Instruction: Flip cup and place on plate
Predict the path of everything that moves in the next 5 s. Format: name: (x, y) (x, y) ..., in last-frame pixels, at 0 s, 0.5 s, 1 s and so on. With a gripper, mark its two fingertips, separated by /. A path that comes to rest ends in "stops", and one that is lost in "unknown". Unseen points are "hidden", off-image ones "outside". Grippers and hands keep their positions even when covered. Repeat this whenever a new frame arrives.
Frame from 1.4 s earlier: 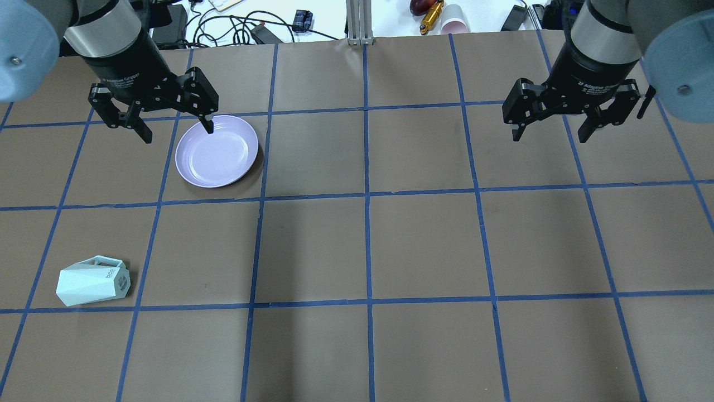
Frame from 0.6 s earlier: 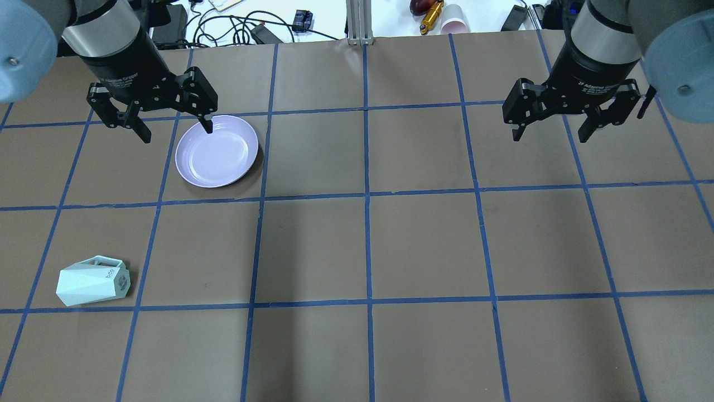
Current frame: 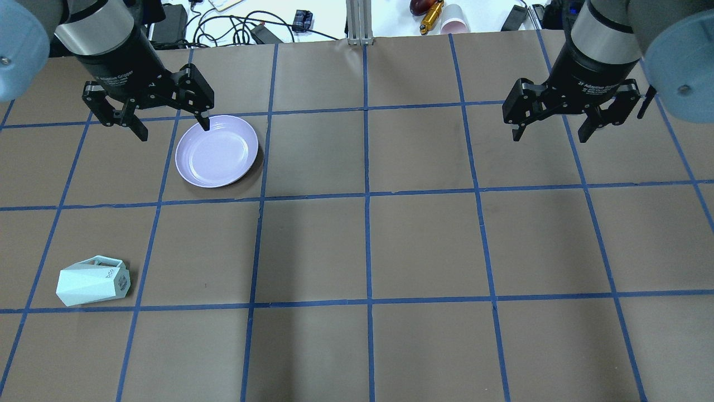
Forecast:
robot's left gripper: (150, 137)/(206, 127) (146, 135)/(203, 126) (132, 134)/(189, 123) (78, 136)/(135, 123) (23, 151)/(78, 138) outside/(34, 164) outside/(20, 209) (6, 251)/(33, 237) (30, 266)/(52, 252) (57, 276)/(75, 260) (66, 282)/(83, 265)

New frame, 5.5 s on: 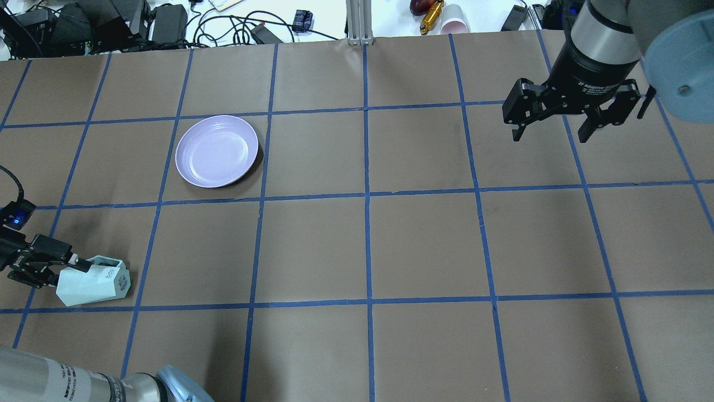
light teal faceted cup: (94, 281) (91, 282) (79, 283) (64, 276) (57, 255) (45, 217) (53, 181) (82, 148) (114, 127) (145, 126) (175, 125)
robot's left gripper: (75, 286)/(91, 269) (82, 285)/(92, 275) (78, 281)/(84, 275) (70, 268)/(73, 265) (69, 246)/(72, 244) (55, 208)/(60, 205) (69, 171)/(75, 169) (94, 134)/(100, 132) (133, 114)/(139, 113) (162, 110)/(166, 109) (190, 111)/(194, 111)

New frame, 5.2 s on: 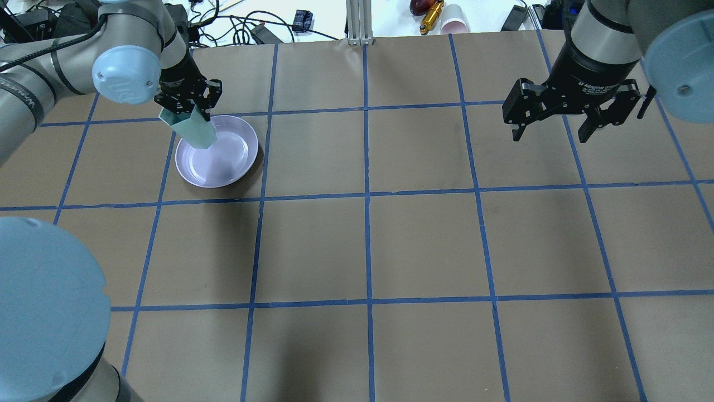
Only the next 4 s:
light teal faceted cup: (190, 125) (205, 139) stops
robot's left gripper: (203, 118)/(207, 118) (219, 135)/(223, 134) (207, 136)/(230, 132) (188, 125)/(229, 119) (171, 120)/(217, 114) (154, 122)/(205, 116) (158, 125)/(211, 121) (167, 128)/(220, 123) (169, 131)/(222, 125)

